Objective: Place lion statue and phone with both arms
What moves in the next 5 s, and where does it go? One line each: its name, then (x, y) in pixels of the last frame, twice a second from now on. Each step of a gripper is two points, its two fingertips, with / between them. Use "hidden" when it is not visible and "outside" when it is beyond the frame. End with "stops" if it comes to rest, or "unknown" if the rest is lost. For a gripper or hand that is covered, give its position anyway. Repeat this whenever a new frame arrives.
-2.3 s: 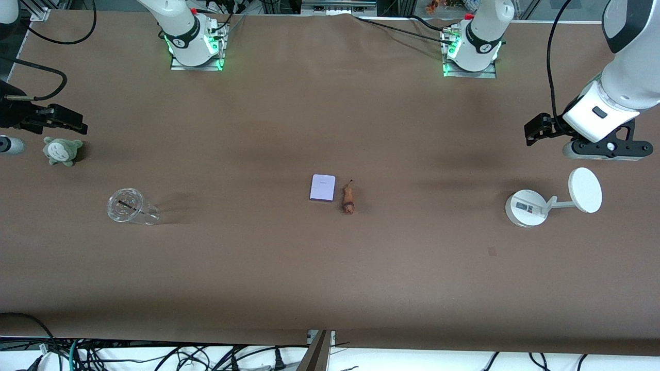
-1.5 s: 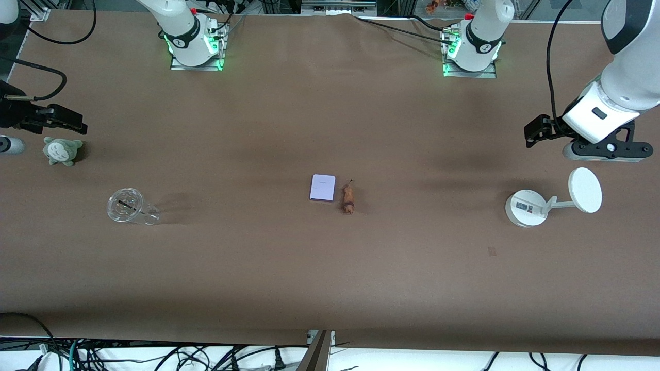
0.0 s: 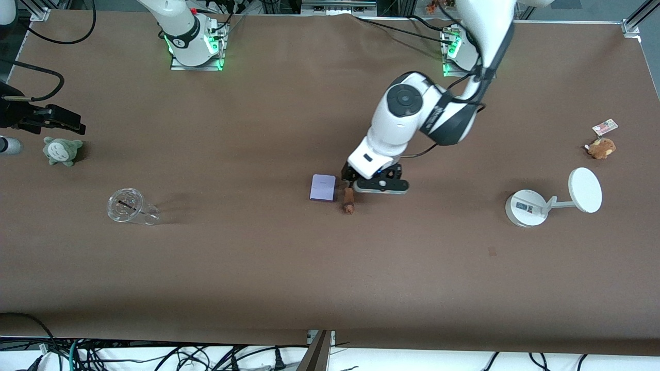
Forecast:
brown lion statue: (349, 198) (349, 198) (349, 198) (355, 202) hidden hidden hidden hidden (488, 209) stops
robot's left gripper: (350, 184)/(381, 186) (333, 194)/(361, 199) (337, 195)/(358, 199) (349, 204)/(359, 205) (410, 217)/(421, 218) (472, 215)/(484, 218) (483, 213)/(494, 216) (483, 212)/(493, 215) (478, 212)/(494, 217) (483, 207)/(513, 215) (502, 192)/(537, 200)
robot's right gripper: (42, 130)/(82, 131) (42, 130)/(82, 131) (42, 130)/(83, 131) (44, 132)/(84, 133) (54, 143)/(93, 143) (103, 162)/(140, 158) (188, 184)/(221, 182) (253, 185)/(283, 186) (292, 185)/(319, 189) (307, 184)/(333, 189) (311, 181)/(337, 185)

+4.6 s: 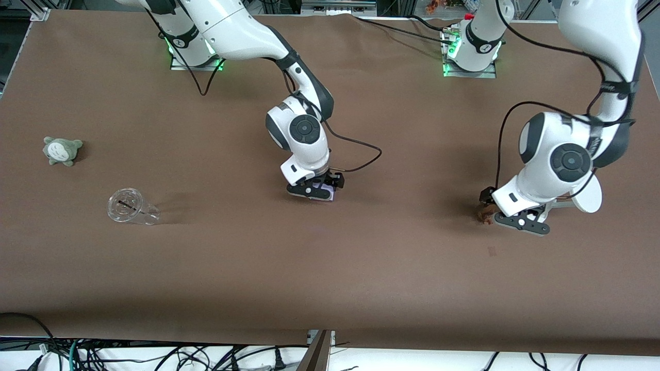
lavender folded phone: (323, 188) (323, 188) (323, 188) (308, 191) (264, 201) (220, 211) (188, 216) stops
robot's left gripper: (486, 204)/(517, 213) (504, 188)/(540, 196) (524, 158)/(564, 166) (552, 132)/(596, 138) (547, 133)/(590, 138) (548, 134)/(590, 138) (547, 134)/(589, 138) (544, 130)/(587, 135) (556, 118)/(601, 123) (544, 119)/(588, 123) (524, 126)/(566, 132)
robot's right gripper: (308, 184)/(334, 188) (312, 181)/(337, 185) (311, 181)/(337, 185) (312, 182)/(335, 186) (293, 197)/(316, 198) (209, 211)/(234, 211) (174, 210)/(198, 209) (179, 211)/(203, 211) (174, 216)/(201, 215) (113, 209)/(148, 205) (65, 179)/(105, 176)

